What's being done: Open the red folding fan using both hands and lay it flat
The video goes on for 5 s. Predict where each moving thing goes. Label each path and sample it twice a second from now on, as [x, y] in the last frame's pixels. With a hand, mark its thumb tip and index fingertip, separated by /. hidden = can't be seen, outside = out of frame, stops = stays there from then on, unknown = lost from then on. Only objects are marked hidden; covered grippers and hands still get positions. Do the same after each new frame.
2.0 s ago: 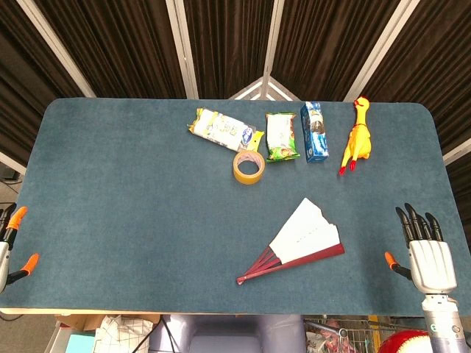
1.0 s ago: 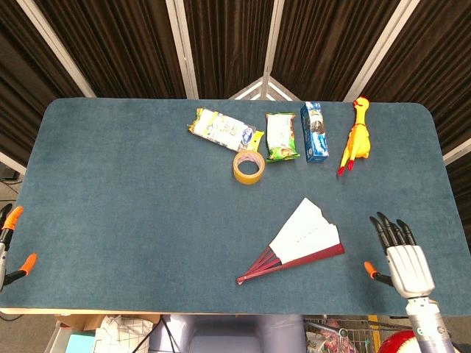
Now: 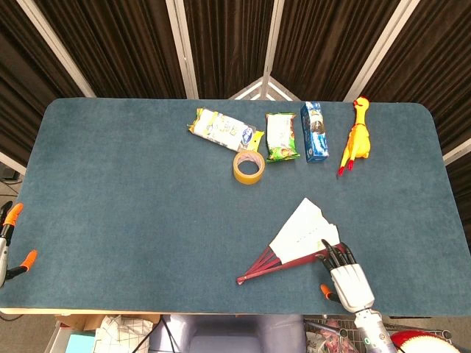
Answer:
red and white folding fan: [300, 241] [300, 241] [299, 241] [298, 240] [299, 240] [299, 241] [305, 240] [311, 229] [297, 215] [280, 185] [258, 158]
left robot hand: [35, 251]/[21, 204] [36, 251]/[22, 204] [38, 251]/[24, 204] [38, 251]/[25, 205] [38, 252]/[26, 205] [39, 251]/[26, 205] [38, 251]/[25, 204] [40, 252]/[27, 205] [41, 250]/[28, 204] [57, 249]/[47, 202] [93, 238]/[87, 193]
right robot hand: [322, 285]/[317, 256] [315, 280]/[310, 252] [309, 272]/[305, 251] [304, 265]/[303, 248] [306, 264]/[305, 249] [306, 264]/[304, 251] [311, 258]/[308, 248] [320, 243]/[317, 234] [310, 220]/[308, 210] [297, 189]/[300, 179] [274, 161]/[278, 151]

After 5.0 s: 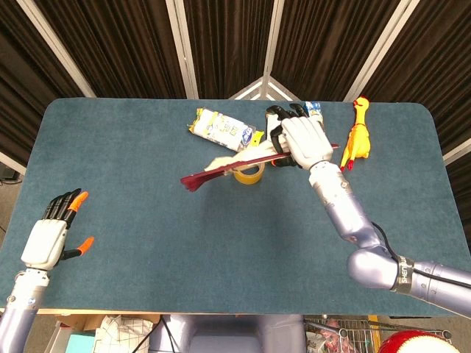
red and white folding fan: [258, 158] [222, 168] [189, 187] [177, 193] [181, 192] [201, 186] [209, 171] [218, 166] [228, 163] [246, 166] [271, 173]
left robot hand: [93, 238]/[87, 193] [119, 231]/[111, 184] [140, 227]/[130, 180] [153, 225]/[151, 191] [156, 216]/[157, 196] [144, 213]/[150, 202] [124, 193]/[128, 186] [126, 188]/[128, 182] [128, 185]/[129, 178] [132, 185]/[133, 175] [136, 185]/[137, 166]
right robot hand: [274, 161]/[278, 151] [237, 171]/[241, 159] [207, 190]/[209, 179] [197, 195]/[200, 186] [201, 195]/[204, 185] [219, 188]/[224, 176] [252, 171]/[258, 160] [277, 166]/[283, 155] [295, 164]/[302, 155] [311, 172]/[317, 162] [324, 184]/[326, 174]

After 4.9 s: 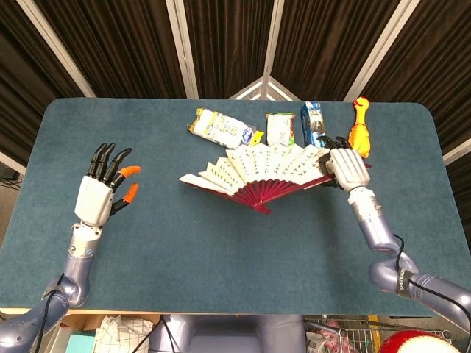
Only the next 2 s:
red and white folding fan: [270, 171] [273, 181] [277, 185] stops
left robot hand: [136, 185]/[140, 168] [134, 189]/[126, 157] [114, 206]/[96, 167] [90, 209]/[67, 169] [62, 228]/[44, 186]
right robot hand: [321, 182]/[325, 172] [335, 191]/[333, 180] [337, 201]/[335, 161] [335, 201]/[332, 151] [358, 223]/[367, 172]

